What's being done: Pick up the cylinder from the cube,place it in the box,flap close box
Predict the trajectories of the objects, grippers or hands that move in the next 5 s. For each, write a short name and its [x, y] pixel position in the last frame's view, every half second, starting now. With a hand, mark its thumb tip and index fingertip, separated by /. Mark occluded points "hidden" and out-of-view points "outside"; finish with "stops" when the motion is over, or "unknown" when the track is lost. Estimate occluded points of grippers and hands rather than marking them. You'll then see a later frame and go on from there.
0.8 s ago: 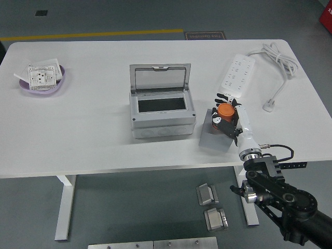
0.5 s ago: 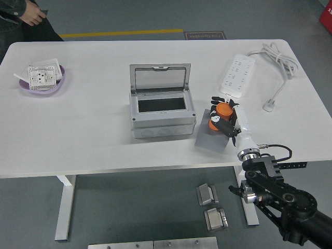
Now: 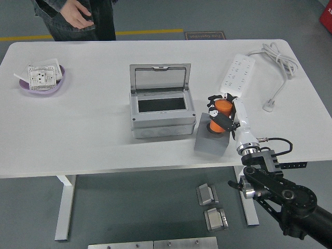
orange cylinder: [220, 116] [197, 99] [176, 87] [165, 93] [164, 97] [165, 102] [166, 106] [167, 107] [170, 106] stops
white and black robot hand: [210, 108]/[208, 105] [184, 94]/[180, 90] [161, 87]/[157, 81] [151, 96]/[146, 89] [151, 102]/[146, 95] [152, 106]/[144, 93] [154, 106]/[145, 87] [156, 93]/[149, 67] [155, 76]/[151, 50] [156, 83]/[152, 57] [156, 96]/[150, 71]
human hand on the left: [91, 15]/[93, 24] [127, 36]/[128, 47] [154, 55]/[153, 68] [154, 66]/[151, 81] [153, 66]/[146, 85] [152, 66]/[145, 86] [150, 64]/[145, 80] [139, 55]/[138, 65] [112, 43]/[113, 52] [88, 38]/[87, 48] [88, 40]/[85, 51]
human hand on the right: outside outside [163, 63]/[167, 71] [166, 66]/[169, 78] [165, 63]/[169, 80] [165, 63]/[169, 81] [165, 63]/[169, 80] [162, 63]/[164, 80] [154, 64]/[156, 84] [149, 64]/[156, 85] [151, 65]/[156, 84]

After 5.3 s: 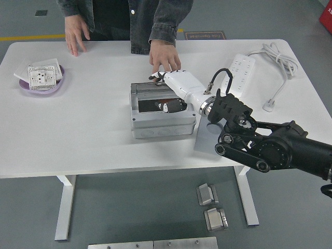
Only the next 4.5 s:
transparent hinged box lid: [161, 88] [162, 99] stops
white and black robot hand: [155, 103]/[149, 78] [156, 116]/[153, 88] [176, 106]/[176, 80] [221, 88]/[229, 65] [271, 70]/[285, 53] [285, 60]/[298, 47] [285, 59]/[297, 47] stops
human hand on the left: [89, 39]/[85, 51] [65, 31]/[51, 37] [44, 22]/[37, 24] outside outside outside outside outside outside outside
human hand on the right: [151, 64]/[155, 84] [151, 66]/[156, 85] [101, 53]/[104, 59] [37, 37]/[34, 42] outside outside outside outside outside outside

